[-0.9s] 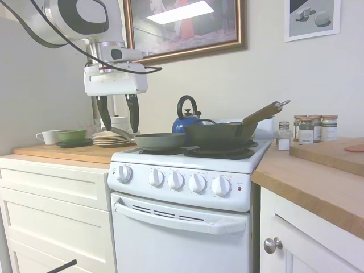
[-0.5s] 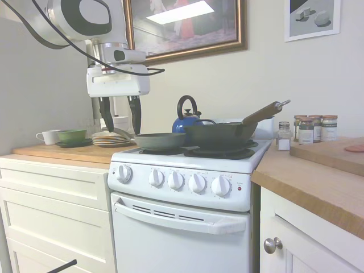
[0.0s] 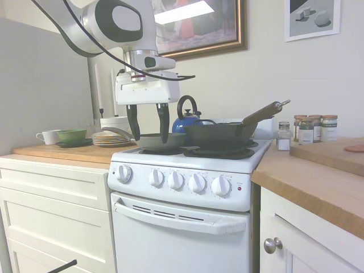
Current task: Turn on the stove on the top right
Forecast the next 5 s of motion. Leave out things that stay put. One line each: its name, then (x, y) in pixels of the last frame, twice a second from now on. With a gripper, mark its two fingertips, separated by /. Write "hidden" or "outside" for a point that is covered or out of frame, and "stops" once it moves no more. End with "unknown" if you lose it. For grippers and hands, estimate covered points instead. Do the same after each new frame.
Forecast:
gripper: (164, 141)/(142, 139) (186, 157)/(163, 154) (190, 158)/(166, 157) (184, 162)/(172, 161) (185, 165)/(180, 165) (186, 168)/(186, 168) (188, 174)/(188, 174) (195, 176)/(195, 176) (196, 175)/(196, 175) (195, 176)/(195, 176) (190, 178)/(190, 178)

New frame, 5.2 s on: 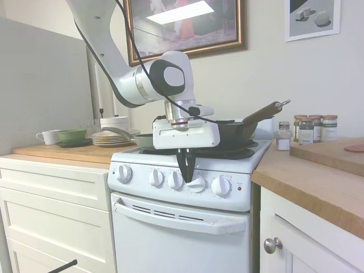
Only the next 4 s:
gripper: (189, 180)/(189, 180) (191, 185)/(191, 185) (192, 187)/(192, 187) (192, 189)/(192, 189) (188, 188)/(188, 188) (173, 178)/(173, 178) (171, 180)/(167, 180) (174, 177)/(160, 176) (171, 177)/(147, 175)

